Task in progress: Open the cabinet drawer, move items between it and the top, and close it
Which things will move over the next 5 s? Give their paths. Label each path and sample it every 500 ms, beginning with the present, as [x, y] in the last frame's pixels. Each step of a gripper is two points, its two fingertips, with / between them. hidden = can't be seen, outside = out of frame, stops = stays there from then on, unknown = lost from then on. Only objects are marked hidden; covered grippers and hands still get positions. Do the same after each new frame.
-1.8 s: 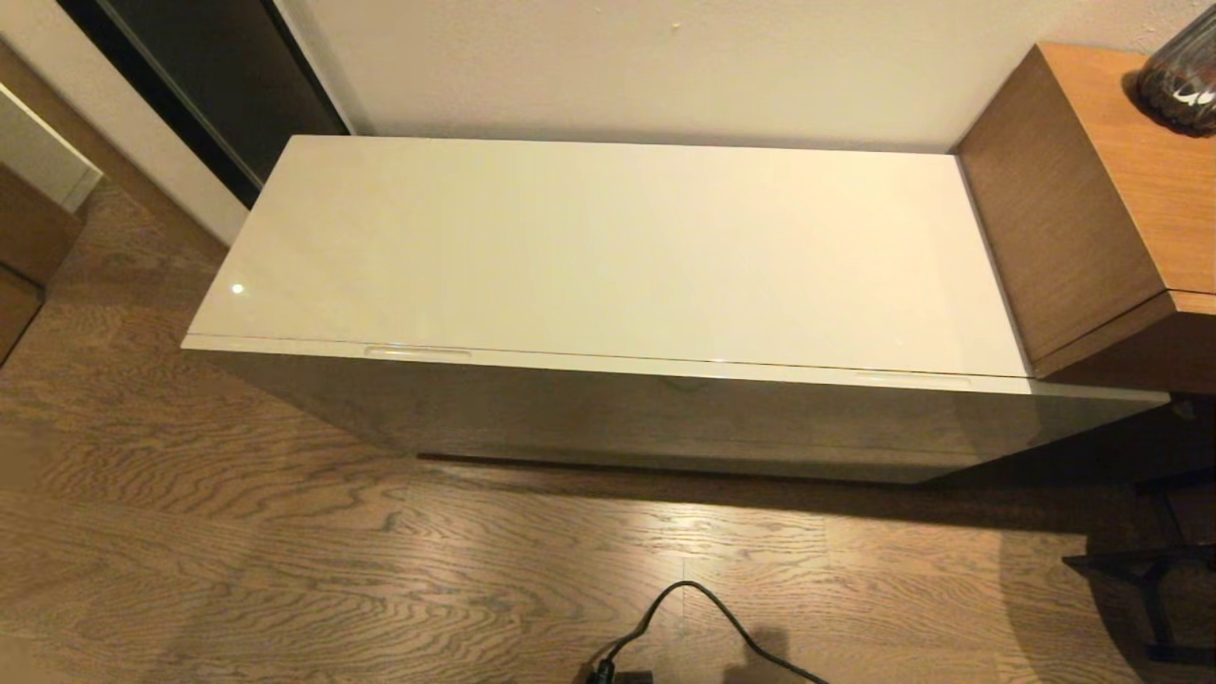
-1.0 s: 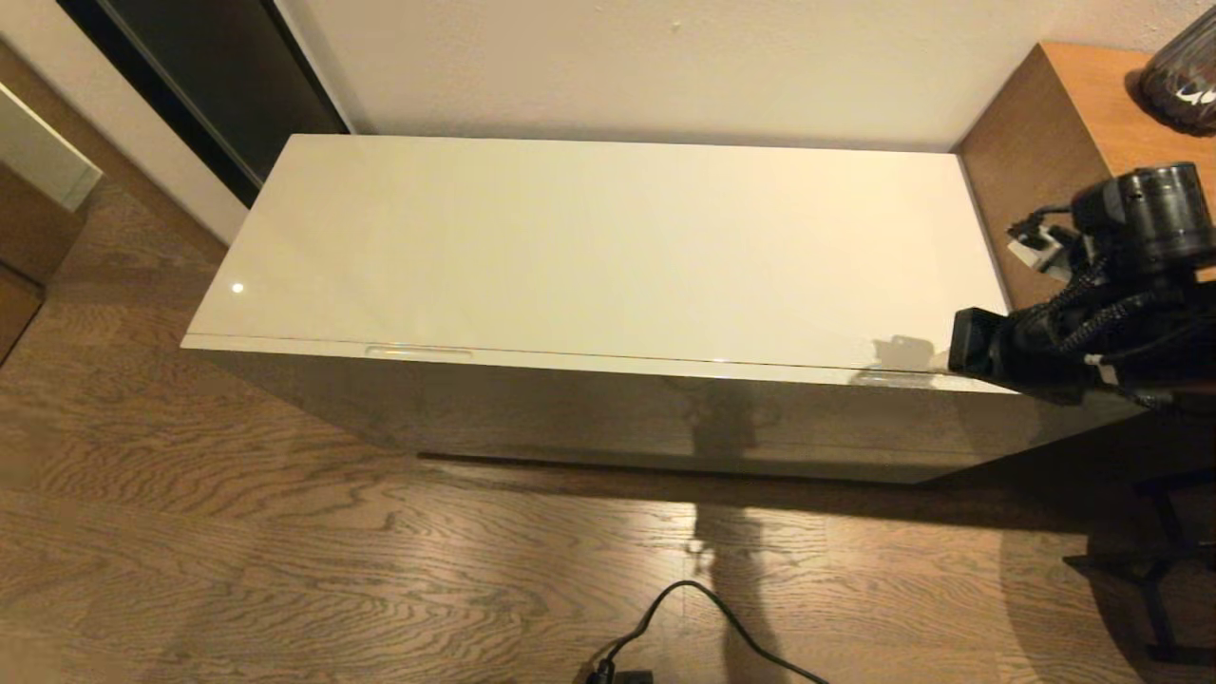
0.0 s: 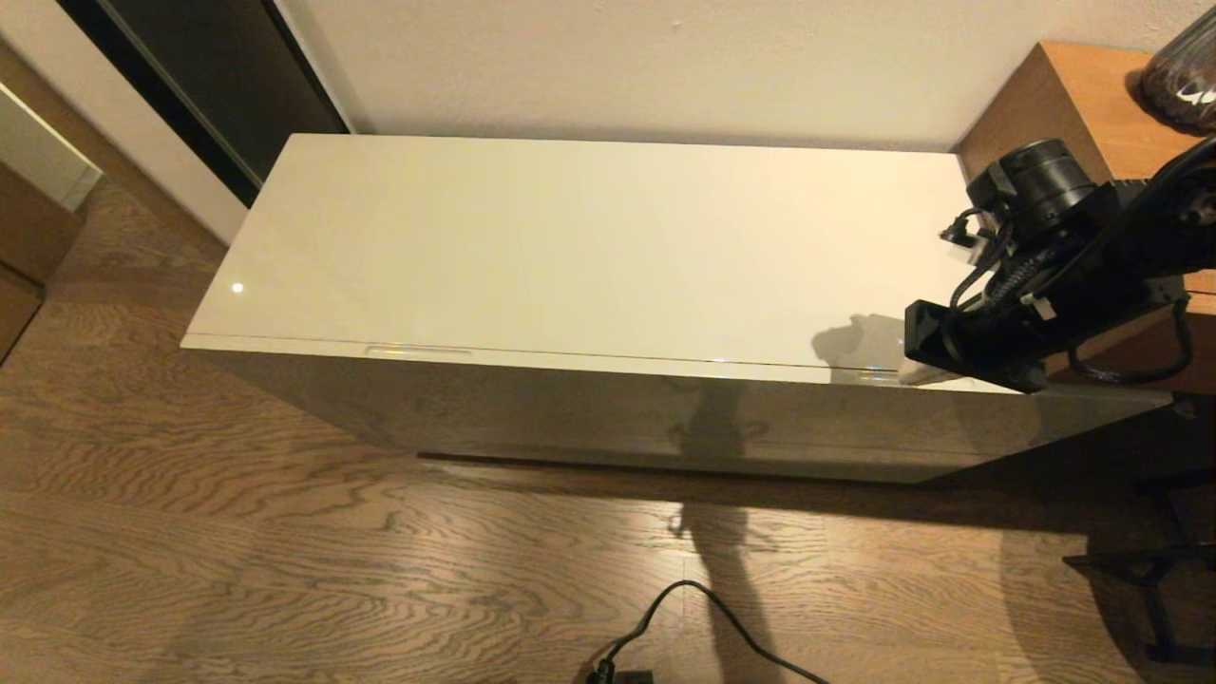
glossy cream drawer: [657, 403] [657, 403] [657, 403] [657, 405] [656, 435] [656, 470] [656, 488] stops
white and blue tissue pack: hidden hidden hidden hidden [872, 412] [880, 459] [887, 495] stops
robot's right gripper: [898, 380]/[900, 381] [906, 389]/[909, 390] [893, 376]/[896, 377] [889, 396]/[891, 397] [905, 473]/[908, 474] [971, 553]/[975, 554] outside [1173, 642]/[1176, 642] [939, 540]/[941, 539] [991, 608]/[994, 606] [1011, 581]/[1013, 579]

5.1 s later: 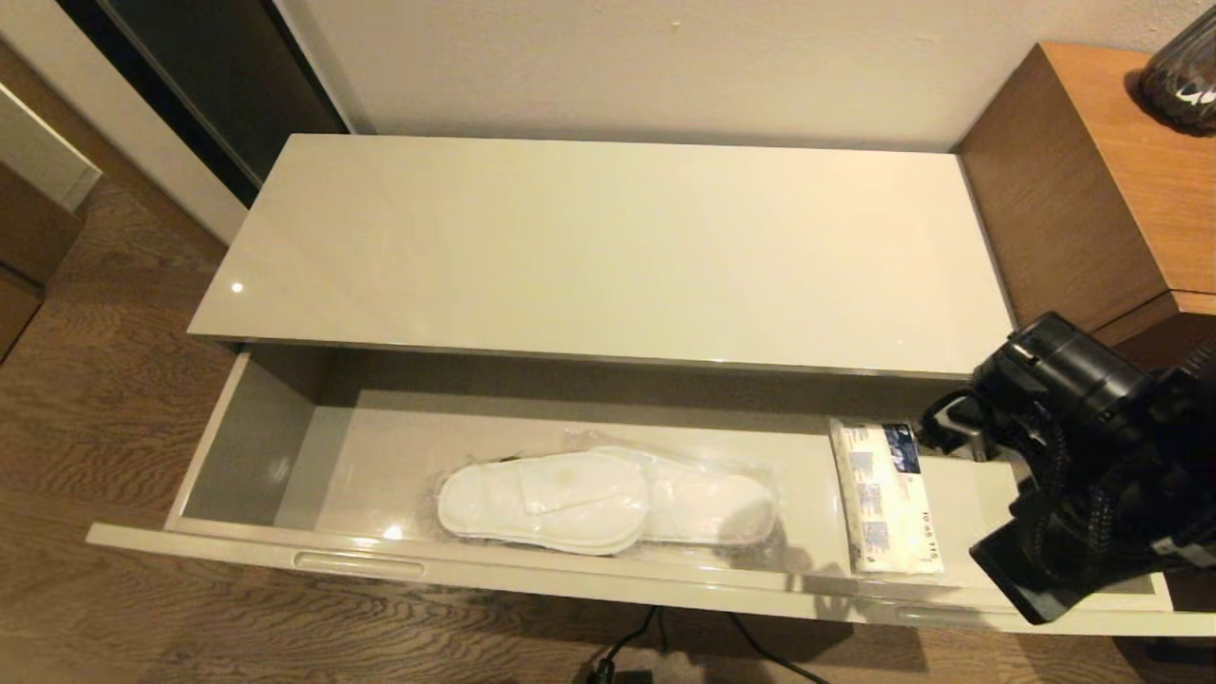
glossy cream drawer: [656, 490] [656, 490] [656, 490] [656, 492] [656, 502] [656, 519] stops
white and blue tissue pack: [887, 498] [887, 498] [887, 498] [888, 500] [890, 514] [893, 536] stops
robot's right gripper: [988, 572]/[990, 571] [941, 532]/[944, 532] [938, 589]/[941, 589] [910, 585]/[914, 585] [942, 659]/[946, 659] outside [974, 639]/[977, 639] [945, 569]/[948, 569] [938, 535]/[940, 535] [918, 537]/[921, 537] [906, 532]/[924, 527]

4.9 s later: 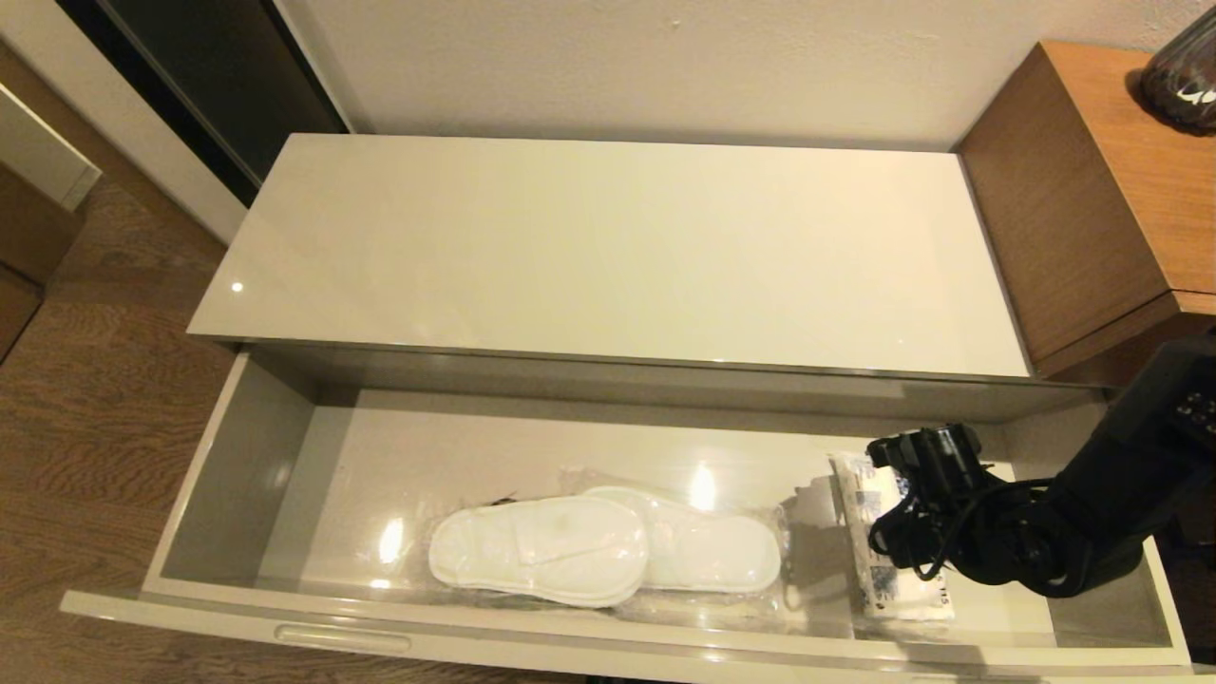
white and blue tissue pack: [893, 536] [893, 536] [894, 526] [895, 516] [899, 513] [906, 517] [913, 520] [912, 521] [911, 521] [910, 516] [924, 525]
robot's right gripper: [911, 527]/[915, 526] [898, 548]/[949, 530] [872, 536]/[939, 513] [862, 524]/[927, 502] [901, 525]/[911, 521] [933, 521]/[935, 521] [922, 485]/[937, 480] [883, 486]/[937, 469] [873, 507]/[943, 488] [872, 510]/[928, 495] [921, 521]/[923, 520]

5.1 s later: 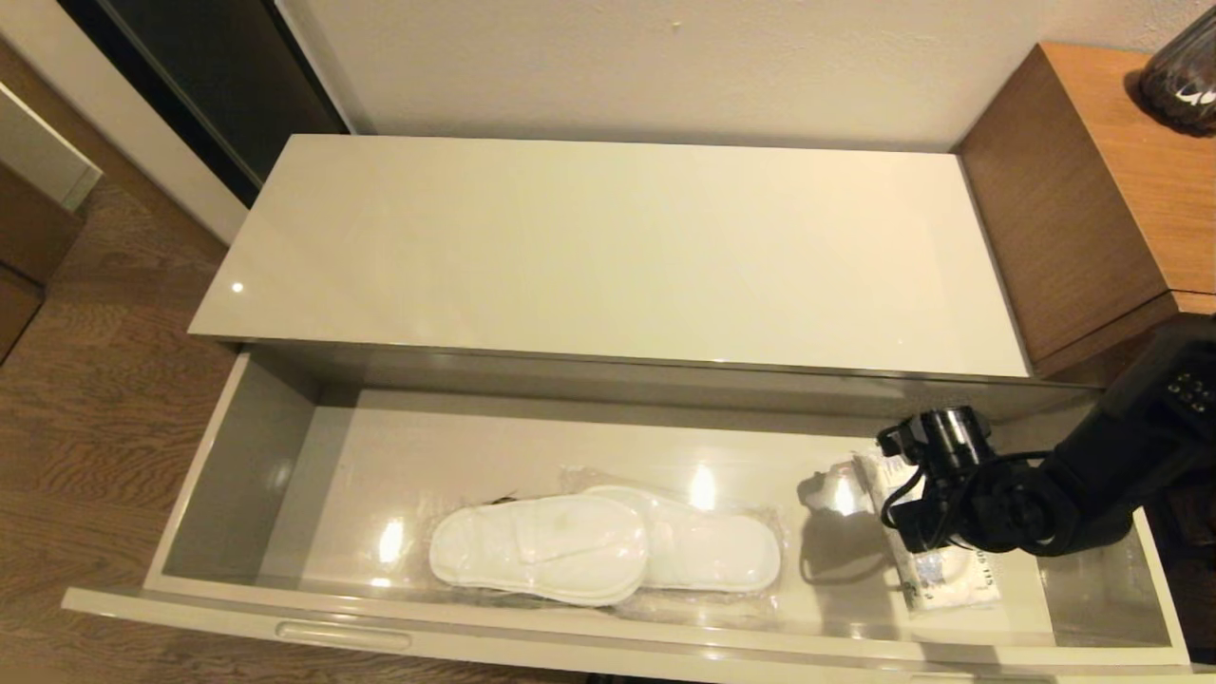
white and blue tissue pack: [929, 528] [929, 528] [929, 528] [927, 525] [925, 529] [931, 533] [947, 521] [971, 489] [1000, 446] [1030, 404] [1003, 361]
robot's right gripper: [925, 517]/[927, 517] [938, 511]/[957, 507] [905, 521]/[967, 520] [885, 497]/[960, 501] [875, 518]/[951, 523] [900, 521]/[938, 524] [936, 512]/[948, 513] [951, 476]/[963, 477] [974, 486]/[988, 487] [1011, 414]/[1026, 415] [998, 288]/[1037, 281]

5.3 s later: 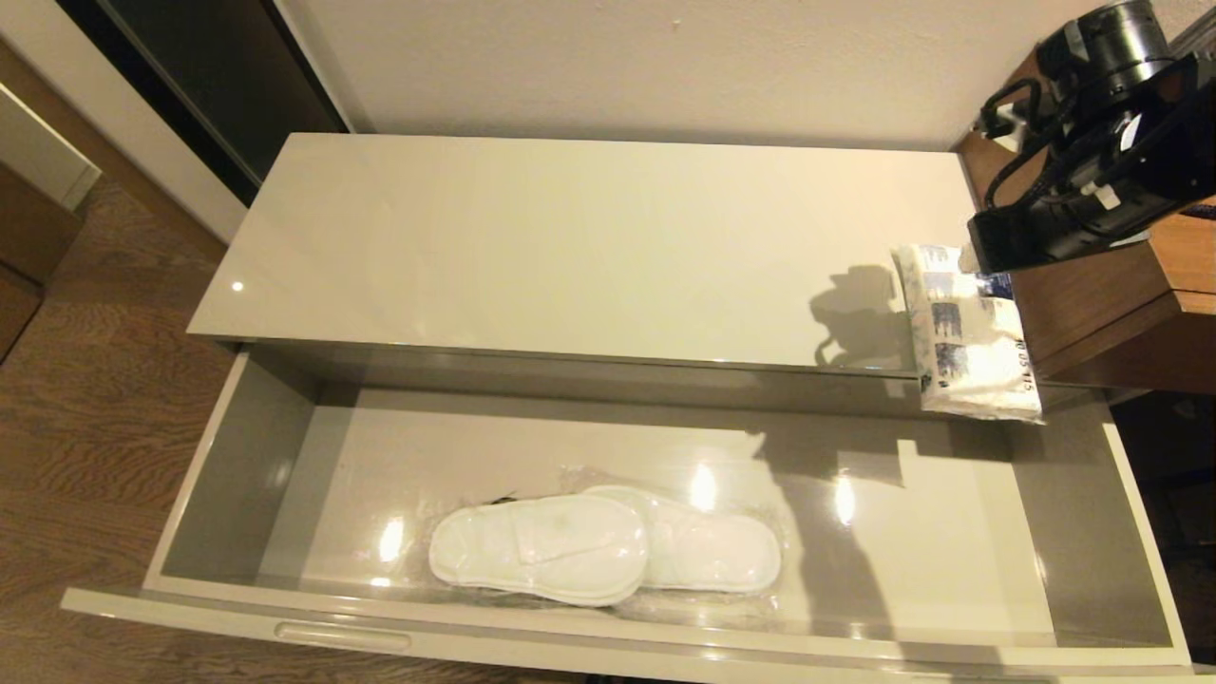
glossy cream drawer: [656, 519] [656, 519] [656, 519] [656, 519] [661, 517] [632, 522] [600, 526] stops
white and blue tissue pack: [967, 332] [967, 332] [967, 332] [967, 332] [973, 334] [924, 320] [864, 302] [850, 286] [836, 272] [828, 262] [829, 264]
robot's right gripper: [958, 267]/[1033, 249] [979, 350]/[1090, 329] [997, 428]/[1072, 422] [1006, 454]/[1010, 454] [978, 432]/[981, 432] [957, 388]/[960, 388] [954, 396]/[957, 396] [917, 387]/[920, 387] [905, 353]/[908, 353] [900, 330]/[902, 330] [910, 337]/[913, 337]

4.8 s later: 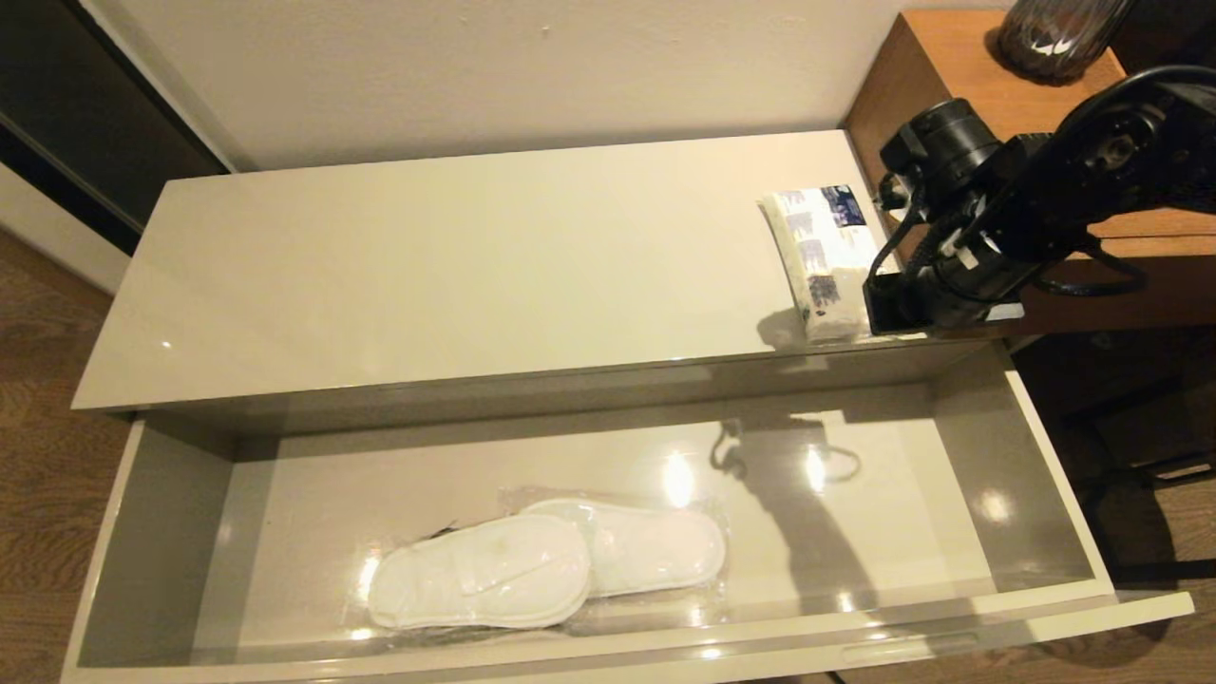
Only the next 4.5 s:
glossy cream drawer: [595, 528] [595, 528] [593, 533] [593, 534] [593, 534] [593, 534] [593, 534] [588, 506] [583, 462] [579, 434]
robot's right gripper: [898, 329]/[901, 329] [936, 369]/[939, 369] [984, 436]/[988, 436] [1090, 626]/[1094, 626] outside outside [937, 682]/[940, 682] [884, 621]/[887, 622] [862, 507]/[865, 508] [874, 478]/[877, 479]

